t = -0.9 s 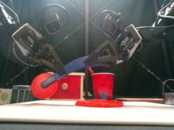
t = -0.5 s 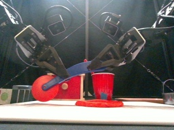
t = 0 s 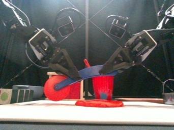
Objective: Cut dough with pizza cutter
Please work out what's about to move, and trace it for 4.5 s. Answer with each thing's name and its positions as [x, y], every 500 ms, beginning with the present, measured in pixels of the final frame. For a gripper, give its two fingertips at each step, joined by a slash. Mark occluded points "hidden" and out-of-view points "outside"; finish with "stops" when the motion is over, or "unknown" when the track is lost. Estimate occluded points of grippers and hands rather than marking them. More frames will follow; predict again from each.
blue pizza cutter with red wheel: [77, 80] [80, 84] [95, 86] [110, 88] [124, 89] [135, 88] [142, 87] [131, 88] [116, 90] [102, 93]
left gripper: [80, 80]/[78, 79] [84, 84]/[82, 83] [98, 86]/[96, 85] [112, 87]/[109, 88] [126, 89]/[122, 91] [137, 88]/[133, 90] [143, 88]/[139, 89] [133, 88]/[129, 90] [118, 91]/[114, 93] [105, 94]/[102, 95]
right gripper: [100, 73]/[101, 72] [104, 78]/[105, 77] [119, 82]/[119, 81] [135, 86]/[133, 85] [149, 89]/[146, 88] [160, 87]/[156, 86] [166, 85]/[162, 84] [156, 86]/[152, 85] [142, 93]/[140, 91] [130, 99]/[128, 98]

